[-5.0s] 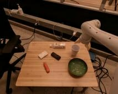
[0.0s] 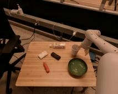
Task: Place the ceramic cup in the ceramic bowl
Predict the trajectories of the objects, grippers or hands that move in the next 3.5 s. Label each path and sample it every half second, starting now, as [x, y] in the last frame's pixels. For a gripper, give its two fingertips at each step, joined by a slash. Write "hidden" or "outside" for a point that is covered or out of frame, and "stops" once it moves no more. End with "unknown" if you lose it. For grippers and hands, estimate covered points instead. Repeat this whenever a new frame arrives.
translucent plastic cup: [75, 50] [77, 52] [79, 53] [76, 52] [74, 53] [76, 54] [77, 55] [76, 63]
robot's right gripper: [84, 56]/[78, 51] [82, 54]/[79, 52] [83, 57]/[80, 55] [81, 55]/[81, 54] [79, 54]/[76, 53] [82, 58]/[77, 54] [83, 59]/[78, 56] [85, 61]/[80, 58]

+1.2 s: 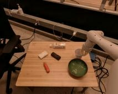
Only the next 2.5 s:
translucent plastic cup: [79, 54] [75, 51] [73, 53] [77, 55] [76, 55] [77, 69]
robot's right gripper: [83, 56]/[82, 55] [79, 53]/[79, 52] [80, 57]/[75, 54] [85, 58]/[80, 55] [83, 58]/[78, 55] [84, 62]/[79, 59]

